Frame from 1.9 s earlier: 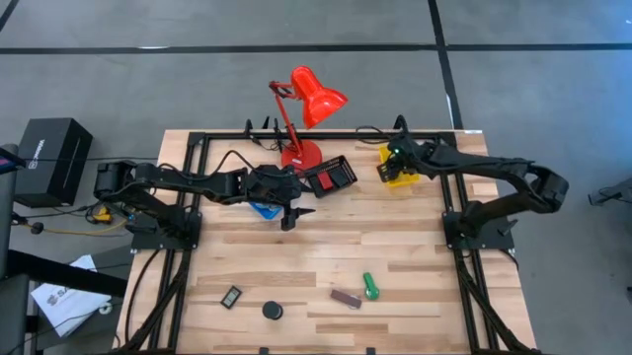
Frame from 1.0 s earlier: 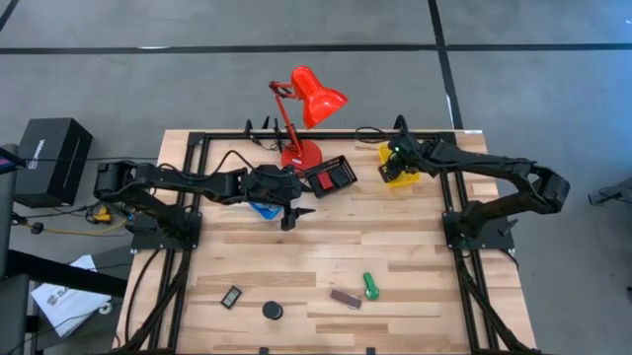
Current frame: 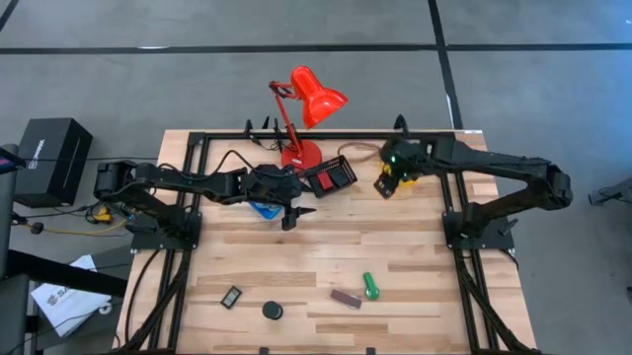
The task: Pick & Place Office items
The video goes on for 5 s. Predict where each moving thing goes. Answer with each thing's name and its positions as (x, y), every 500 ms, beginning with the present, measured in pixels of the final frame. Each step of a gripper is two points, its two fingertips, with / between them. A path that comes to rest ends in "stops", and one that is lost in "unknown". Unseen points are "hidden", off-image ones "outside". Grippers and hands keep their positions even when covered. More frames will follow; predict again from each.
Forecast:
robot's left gripper: (315, 192)/(316, 210) (314, 193)/(316, 209) (314, 193)/(317, 209) (318, 201)/(320, 218) (321, 219)/(319, 238) (324, 224)/(320, 244) (324, 234)/(319, 254) (339, 252)/(333, 273) (357, 285)/(349, 305) (348, 288)/(343, 305) (348, 287)/(343, 301)
robot's right gripper: (381, 176)/(391, 167) (381, 211)/(386, 197) (381, 202)/(387, 190) (360, 216)/(361, 202) (349, 219)/(349, 205) (348, 219)/(348, 204) (348, 219)/(348, 204) (348, 219)/(348, 204) (348, 217)/(348, 202) (349, 218)/(350, 204) (353, 223)/(354, 210)

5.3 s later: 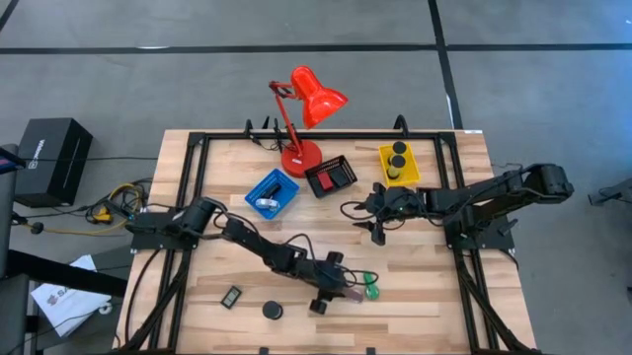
mauve stapler: (348, 294) (324, 254) (284, 199) (281, 196) (277, 193) (277, 193) (279, 197) (282, 200) stops
robot's left gripper: (347, 288)/(345, 296) (334, 265)/(333, 271) (280, 204)/(281, 205) (268, 191)/(269, 192) (272, 195)/(273, 197) (278, 206)/(279, 207) (277, 195)/(282, 202) (277, 189)/(282, 196) (278, 188)/(283, 196) (291, 217)/(289, 231) (286, 243)/(288, 255)
robot's right gripper: (352, 224)/(353, 210) (352, 224)/(353, 210) (351, 223)/(351, 209) (346, 208)/(348, 194) (346, 213)/(348, 199) (346, 214)/(347, 199) (346, 214)/(347, 199) (346, 222)/(347, 208) (350, 235)/(349, 220) (350, 234)/(349, 219) (349, 220)/(349, 205)

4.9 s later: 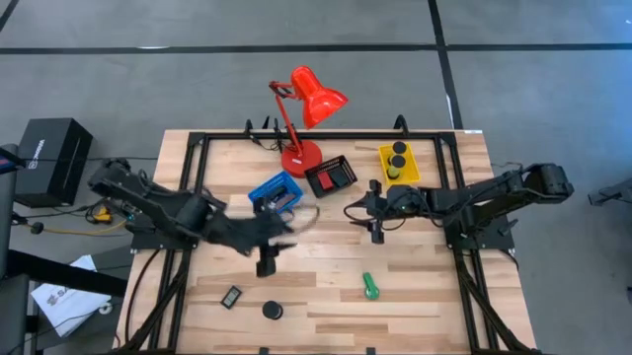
small black rectangular stamp: (231, 297) (231, 297) (231, 297) (231, 297) (231, 297) hidden hidden hidden hidden (304, 187) (315, 180)
robot's left gripper: (294, 228)/(296, 241) (235, 279)/(241, 286) (222, 287)/(231, 294) (221, 291)/(234, 299) (226, 294)/(238, 302) (225, 295)/(235, 302) (230, 295)/(238, 300) (258, 254)/(265, 258) (279, 203)/(285, 208) (311, 178)/(317, 184) (316, 171)/(321, 177)
robot's right gripper: (349, 222)/(349, 207) (349, 221)/(349, 207) (346, 212)/(347, 197) (347, 205)/(348, 190) stops

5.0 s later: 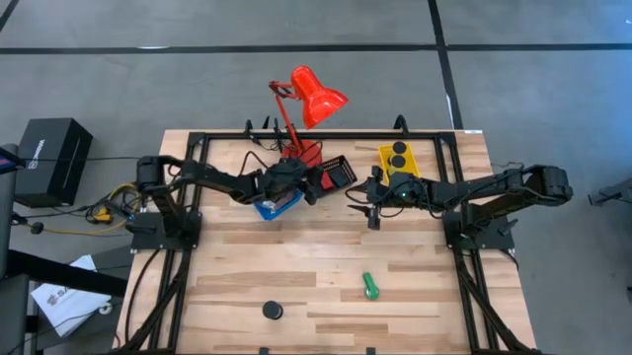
robot's left gripper: (316, 171)/(321, 177) (318, 173)/(324, 182) (317, 172)/(325, 182) (319, 173)/(326, 183) (319, 168)/(327, 178) (323, 173)/(329, 185) (331, 206)/(333, 220) (322, 238)/(322, 252) (312, 249)/(311, 266) (301, 270)/(301, 287) (287, 283)/(288, 299)

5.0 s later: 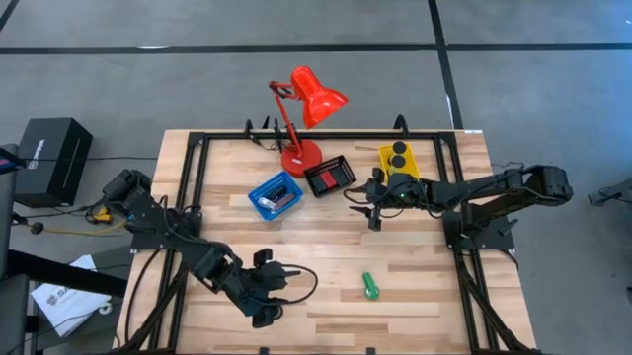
dark blue bottle with black cap: (273, 311) (273, 311) (273, 311) (273, 311) (273, 311) (273, 311) (273, 310) (273, 309) (277, 301) (284, 288) (295, 269)
robot's left gripper: (287, 283)/(288, 299) (284, 287)/(283, 304) (285, 283)/(285, 305) (282, 290)/(280, 313) (280, 298)/(278, 320) (278, 302)/(275, 324) (277, 301)/(274, 323) (275, 297)/(272, 319) (276, 299)/(274, 319) (282, 292)/(281, 307) (298, 261)/(299, 276)

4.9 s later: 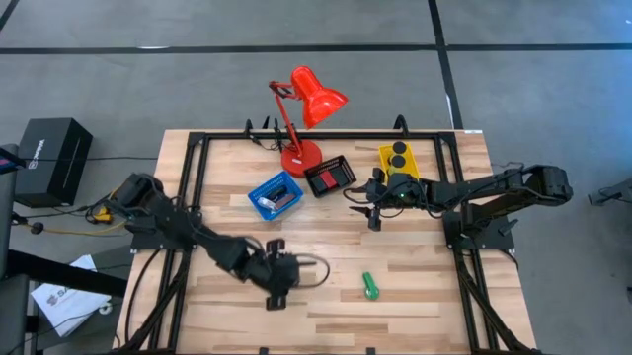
dark blue bottle with black cap: (289, 277) (316, 236) (331, 220) (337, 214) stops
robot's left gripper: (294, 270)/(295, 285) (323, 227)/(324, 241) (335, 199)/(337, 212) (344, 205)/(345, 218) (344, 204)/(346, 219) (347, 195)/(349, 213) (329, 198)/(330, 217) (307, 196)/(309, 214) stops
robot's right gripper: (349, 207)/(350, 193) (358, 209)/(360, 195) (378, 206)/(380, 191) (380, 204)/(382, 190) (378, 207)/(380, 193) (375, 209)/(377, 195) (374, 212)/(376, 198) (369, 212)/(371, 199) (368, 211)/(371, 199) (361, 207)/(365, 195) (362, 201)/(367, 189)

